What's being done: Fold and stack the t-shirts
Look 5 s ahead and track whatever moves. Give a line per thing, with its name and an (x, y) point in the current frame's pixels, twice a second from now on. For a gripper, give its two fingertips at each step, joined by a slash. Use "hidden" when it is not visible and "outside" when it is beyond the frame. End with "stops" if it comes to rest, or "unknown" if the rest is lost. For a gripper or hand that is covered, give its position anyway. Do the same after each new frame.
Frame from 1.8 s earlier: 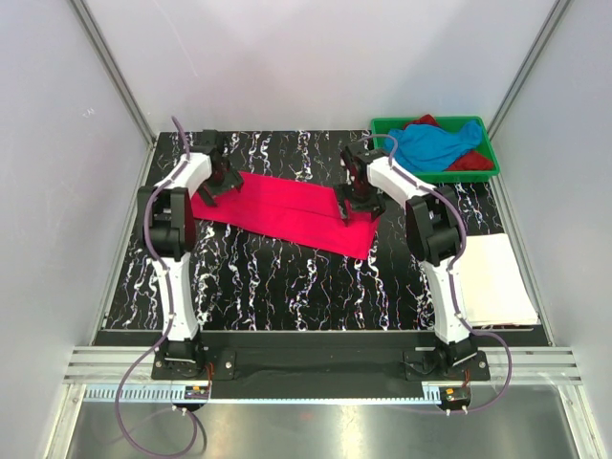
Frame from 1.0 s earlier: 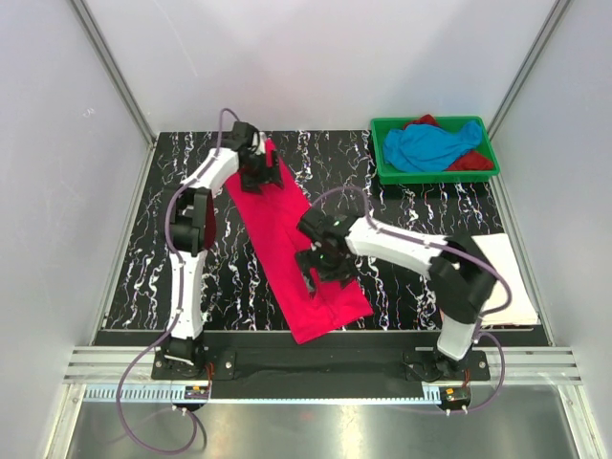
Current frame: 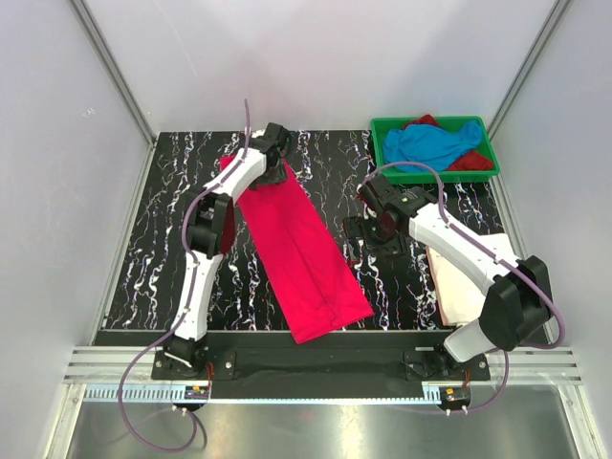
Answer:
bright pink-red t-shirt: (295, 247) (292, 243) (291, 241) (291, 240) (291, 240) (288, 247) (288, 247) (290, 246) (302, 239) (315, 233) (315, 240)
robot's left gripper: (255, 189)/(274, 184) (237, 176)/(262, 174) (209, 163)/(239, 153) (192, 283)/(217, 269) (192, 301)/(216, 284) (197, 293)/(220, 275) (201, 289)/(222, 272) (197, 295)/(218, 278) (204, 288)/(225, 271) (211, 272)/(233, 256) (231, 232)/(253, 221)
robot's right gripper: (352, 264)/(383, 259) (344, 265)/(373, 261) (318, 235)/(346, 230) (279, 243)/(303, 233) (286, 253)/(310, 243) (269, 248)/(297, 247) (258, 207)/(283, 193) (259, 217)/(277, 201) (296, 199)/(319, 190) (304, 203)/(330, 199) (301, 205)/(329, 198)

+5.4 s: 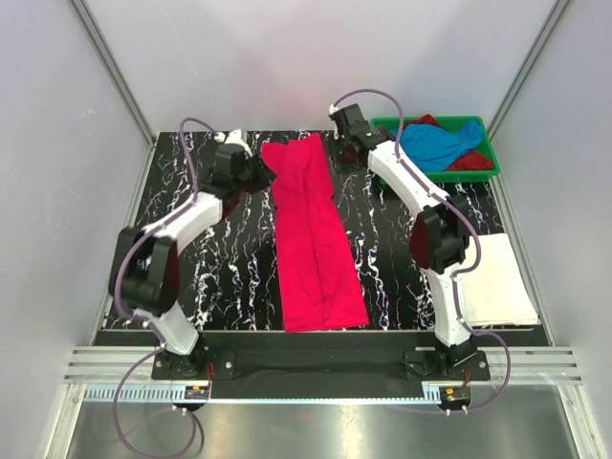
robot's left gripper: (269, 177)/(275, 175) (278, 161)/(278, 161) (283, 164)/(283, 164) (288, 161)/(292, 155) (267, 131)/(281, 122) (275, 300)/(287, 297) (271, 311)/(285, 305) (274, 314)/(288, 307) (280, 318)/(292, 312) (289, 318)/(289, 318) (291, 337)/(291, 337)
robot's right gripper: (333, 174)/(342, 172) (321, 170)/(321, 170) (328, 170)/(328, 170) (342, 167)/(342, 167) (344, 177)/(369, 184) (353, 273)/(378, 280) (364, 313)/(373, 316) (359, 311)/(370, 315) (357, 312)/(367, 316) (360, 316)/(360, 316) (364, 326)/(364, 326)

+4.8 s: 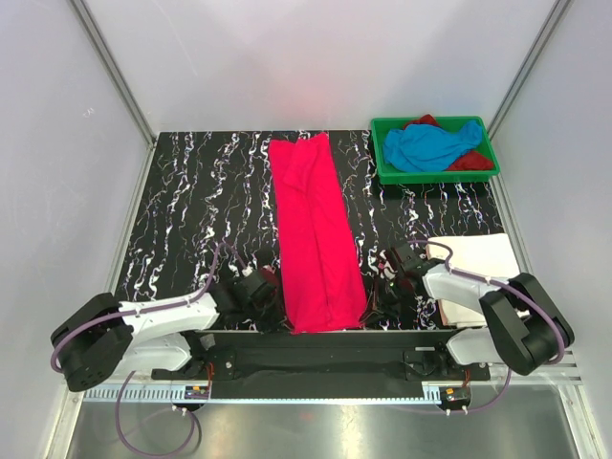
bright pink-red t-shirt: (316, 238) (312, 236) (310, 217) (308, 206) (308, 203) stops
robot's left gripper: (292, 328)/(292, 328) (290, 331)/(290, 331) (285, 256)/(285, 256) (278, 214)/(278, 214) (277, 209)/(277, 209) (276, 204)/(276, 204) (258, 183)/(265, 177) (296, 212)/(301, 209) (309, 207)/(313, 204) (306, 203)/(310, 200) (300, 235)/(303, 233)
robot's right gripper: (362, 321)/(362, 321) (365, 318)/(365, 318) (348, 245)/(348, 245) (340, 205)/(340, 205) (336, 196)/(336, 196) (336, 194)/(336, 194) (340, 179)/(354, 185) (337, 199)/(340, 201) (343, 236)/(343, 237) (350, 243)/(350, 243) (320, 243)/(320, 243)

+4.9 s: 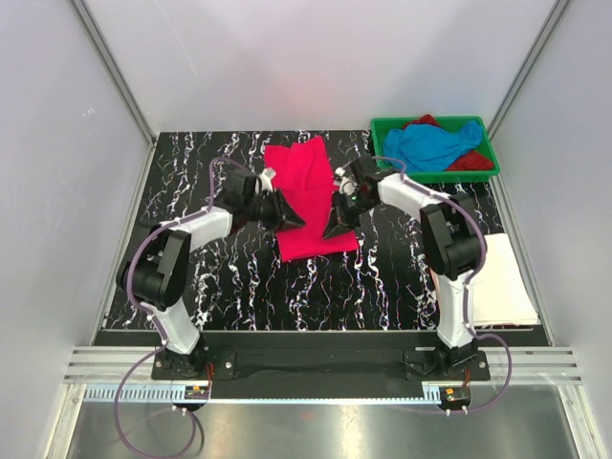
robot's left gripper: (301, 225)/(304, 222) (296, 255)/(299, 253) (295, 246)/(298, 244) (290, 265)/(292, 263) (292, 249)/(295, 247) (294, 256)/(297, 254) (271, 203)/(277, 197) (271, 204)/(278, 199) (274, 203)/(280, 198) (278, 201)/(278, 201) (279, 198)/(279, 198)
robot's right gripper: (325, 237)/(325, 237) (327, 263)/(327, 263) (310, 249)/(310, 249) (310, 261)/(310, 261) (313, 248)/(313, 248) (335, 249)/(335, 249) (321, 193)/(332, 198) (339, 186)/(351, 188) (337, 188)/(346, 190) (340, 187)/(340, 187) (347, 187)/(347, 187)

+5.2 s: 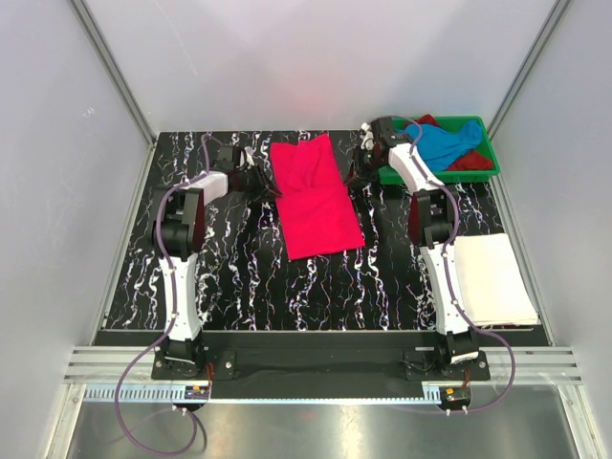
robot's left gripper: (276, 198)/(280, 194) (287, 169)/(288, 168) (314, 191)/(315, 190) (309, 186)/(311, 185) (278, 202)/(289, 198) (276, 272)/(286, 260) (287, 267)/(290, 255) (289, 266)/(291, 253) (291, 260)/(291, 257) stops
robot's right gripper: (345, 185)/(348, 185) (342, 177)/(345, 179) (339, 196)/(339, 196) (341, 188)/(341, 188) (352, 215)/(367, 221) (363, 245)/(377, 253) (363, 244)/(377, 252) (362, 244)/(376, 252) (358, 243)/(374, 253) (354, 240)/(364, 249) (358, 243)/(358, 243)

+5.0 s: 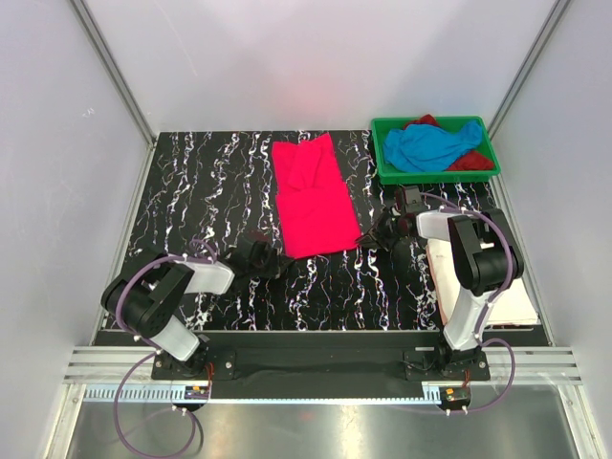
bright pink-red t-shirt: (315, 198) (315, 224) (317, 258) (315, 270) (313, 255) (313, 244) (319, 227) (319, 225) (311, 252) (302, 279) (303, 273)
robot's left gripper: (291, 258)/(291, 258) (278, 277)/(278, 277) (274, 326)/(274, 326) (274, 327)/(274, 327) (260, 265)/(260, 265) (272, 218)/(272, 218) (281, 192)/(281, 192) (269, 225)/(269, 225) (248, 276)/(248, 276) (234, 301)/(234, 301) (257, 248)/(257, 248)
robot's right gripper: (358, 243)/(358, 243) (354, 272)/(354, 272) (355, 325)/(355, 325) (359, 338)/(359, 338) (355, 279)/(355, 279) (358, 240)/(358, 240) (363, 214)/(363, 214) (359, 245)/(359, 245) (346, 297)/(346, 297) (338, 325)/(338, 325) (347, 280)/(347, 280)

